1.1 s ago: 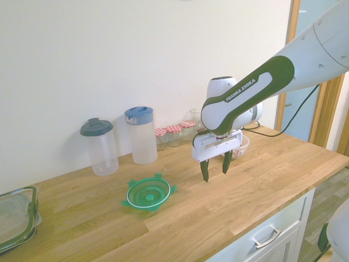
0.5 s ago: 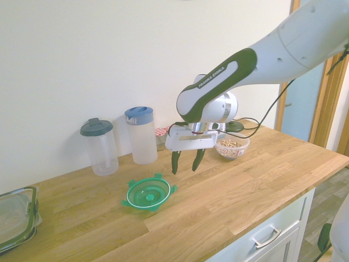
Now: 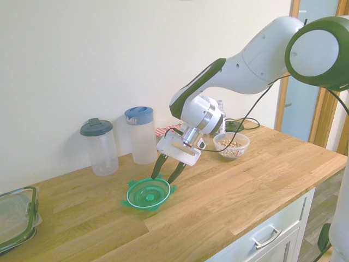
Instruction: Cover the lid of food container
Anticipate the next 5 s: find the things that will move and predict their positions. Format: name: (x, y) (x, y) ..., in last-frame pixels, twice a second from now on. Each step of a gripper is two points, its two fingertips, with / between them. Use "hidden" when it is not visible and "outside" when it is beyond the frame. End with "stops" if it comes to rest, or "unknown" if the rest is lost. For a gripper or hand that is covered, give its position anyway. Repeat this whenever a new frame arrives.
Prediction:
green round plastic lid: (149, 193) (149, 193) (148, 194) (147, 195) (145, 195) (159, 179) (176, 161) (192, 142) (211, 130) (230, 118) (249, 106)
robot gripper: (153, 179)/(169, 183) (149, 183)/(168, 186) (150, 185)/(166, 188) (153, 188)/(163, 189) (156, 191)/(161, 191) (169, 173)/(173, 173) (184, 153)/(188, 152) (199, 133)/(202, 131) (213, 121)/(215, 119) (227, 110)/(228, 108) (240, 99)/(241, 97)

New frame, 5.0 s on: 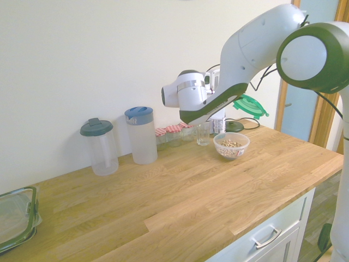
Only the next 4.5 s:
green round plastic lid: (249, 106) (241, 116) (234, 124) (233, 125) (232, 126) (231, 128) (229, 130) (226, 136) (225, 141) (225, 142)
robot gripper: (240, 99)/(241, 97) (233, 111)/(233, 108) (226, 121)/(227, 118) (225, 122)/(225, 119) (223, 124)/(224, 121) (222, 126)/(222, 122) (220, 129)/(221, 121) (214, 136)/(216, 118) (201, 143)/(209, 122) (185, 145)/(200, 130)

